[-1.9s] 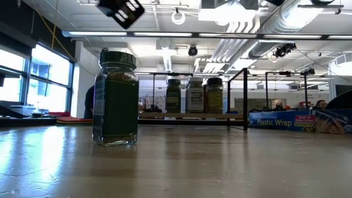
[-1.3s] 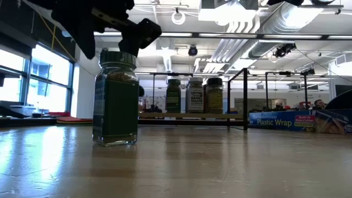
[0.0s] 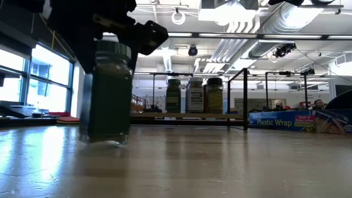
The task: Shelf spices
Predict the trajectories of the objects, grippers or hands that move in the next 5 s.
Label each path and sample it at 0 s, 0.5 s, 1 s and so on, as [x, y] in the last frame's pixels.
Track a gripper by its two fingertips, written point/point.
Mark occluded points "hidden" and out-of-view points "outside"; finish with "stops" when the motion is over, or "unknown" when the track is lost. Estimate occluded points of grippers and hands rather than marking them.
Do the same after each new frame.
green-labeled glass spice jar: [108, 92] [173, 62] [173, 85] [173, 92] [172, 95] stops
robot's left gripper: [128, 80]/[95, 74] [178, 53]/[175, 44] [177, 77]/[176, 76] [177, 87]/[176, 88] [175, 86]/[176, 87] [174, 86]/[175, 88] [174, 85]/[175, 88] [174, 85]/[175, 87] [173, 77]/[174, 80] [171, 70]/[173, 71] [172, 69]/[174, 67]
robot's right gripper: outside/[270, 4] outside/[267, 6] outside/[267, 7] outside/[267, 7] outside/[266, 8] outside/[266, 8] outside/[266, 8] outside/[266, 8] outside/[266, 8] outside/[266, 9] outside/[267, 12]

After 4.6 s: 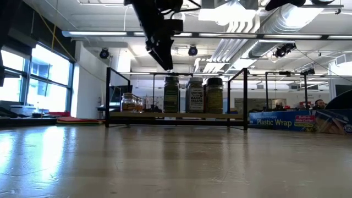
robot's left gripper: [168, 70]/[172, 70] [174, 71]/[175, 70] [178, 87]/[178, 87] [180, 87]/[180, 87] [180, 87]/[180, 87] [181, 22]/[181, 22] outside outside [117, 1]/[117, 1] [104, 33]/[104, 33] [96, 39]/[96, 39]
robot's right gripper: outside/[266, 10] outside/[267, 12] outside/[267, 12] outside/[266, 12] outside/[266, 12] outside outside outside [292, 15]/[292, 15] [285, 42]/[285, 42] [285, 42]/[285, 42]

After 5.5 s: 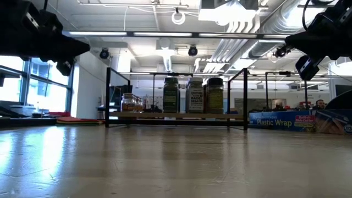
robot's left gripper: [90, 48]/[90, 48] [87, 46]/[87, 46] [87, 46]/[87, 46] [87, 46]/[87, 46] [87, 46]/[87, 46] [82, 43]/[82, 43] stops

